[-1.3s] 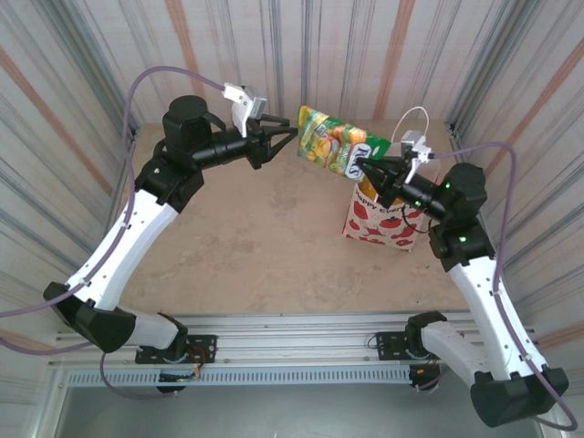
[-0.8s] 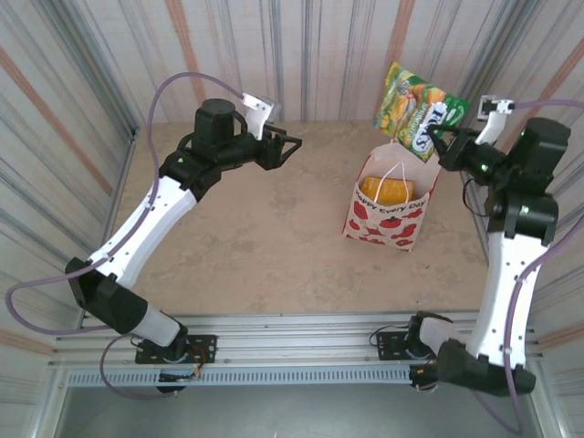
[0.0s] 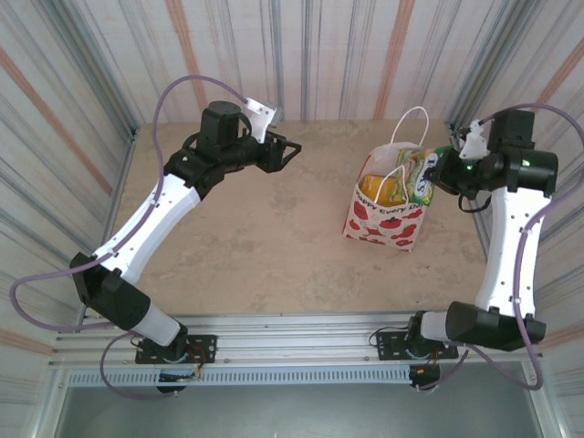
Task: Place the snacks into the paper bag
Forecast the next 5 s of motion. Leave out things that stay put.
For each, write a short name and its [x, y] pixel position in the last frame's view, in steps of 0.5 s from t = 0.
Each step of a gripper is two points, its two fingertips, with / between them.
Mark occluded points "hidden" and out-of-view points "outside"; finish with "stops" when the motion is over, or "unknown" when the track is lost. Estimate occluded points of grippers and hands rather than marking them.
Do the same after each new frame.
green and yellow candy pouch: [422, 175] [396, 183] [388, 190] [390, 191] [391, 192] [391, 192] [391, 192] [387, 192] [356, 193] [303, 197] [290, 196]
white and red paper bag: [391, 198] [391, 198] [391, 198] [391, 198] [391, 198] [391, 198] [391, 198] [386, 198] [354, 197] [301, 198] [292, 198]
robot's left gripper: [285, 141]/[299, 149] [285, 141]/[299, 149] [282, 140]/[297, 147] [282, 140]/[296, 147] [282, 140]/[296, 147] [282, 143]/[296, 149] [280, 144]/[294, 150] [275, 144]/[289, 150] [258, 149]/[272, 155] [218, 166]/[233, 167] [217, 175]/[232, 176]
robot's right gripper: [425, 176]/[427, 177] [397, 181]/[399, 182] [387, 186]/[389, 187] [409, 185]/[424, 190] [407, 172]/[420, 177] [365, 160]/[383, 166] [350, 169]/[368, 175] [350, 177]/[353, 177] [321, 177]/[321, 177] [254, 181]/[261, 181] [255, 171]/[271, 171]

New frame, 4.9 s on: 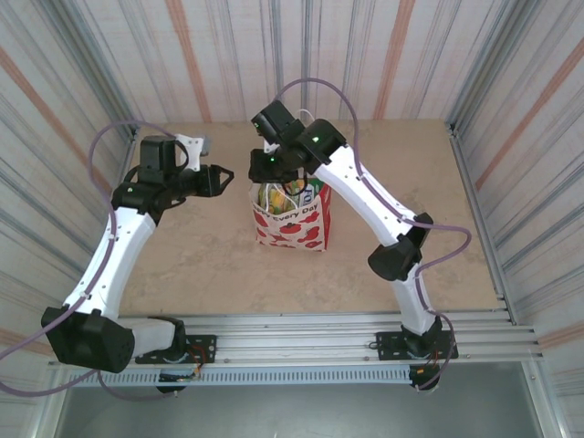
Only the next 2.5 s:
robot's left gripper: [217, 175]/[232, 175] [216, 184]/[233, 184] [188, 198]/[220, 195] [182, 204]/[214, 204] [183, 206]/[213, 208] [175, 207]/[205, 205]
robot's right gripper: [251, 177]/[266, 177] [299, 167]/[321, 166] [382, 185]/[415, 194] [390, 211]/[421, 215] [396, 200]/[425, 205] [385, 201]/[414, 203]

